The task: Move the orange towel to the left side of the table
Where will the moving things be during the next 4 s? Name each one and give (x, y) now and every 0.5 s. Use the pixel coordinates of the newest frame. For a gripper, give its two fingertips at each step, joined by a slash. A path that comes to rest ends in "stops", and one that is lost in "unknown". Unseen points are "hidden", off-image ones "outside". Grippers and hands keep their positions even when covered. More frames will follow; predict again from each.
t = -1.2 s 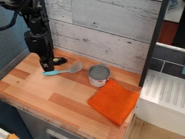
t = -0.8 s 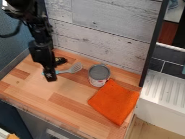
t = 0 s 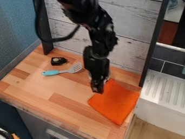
orange towel: (114, 101) (113, 102) (107, 106) (100, 110) (84, 107) (64, 102) (45, 96) (38, 85) (31, 80)
black robot gripper: (98, 93)/(101, 85) (109, 104)/(112, 96) (103, 110)/(106, 104) (98, 116)/(100, 111) (82, 112)/(83, 108) (63, 106)/(64, 103) (45, 100)/(45, 97) (38, 90)/(39, 87) (31, 85)/(32, 80)

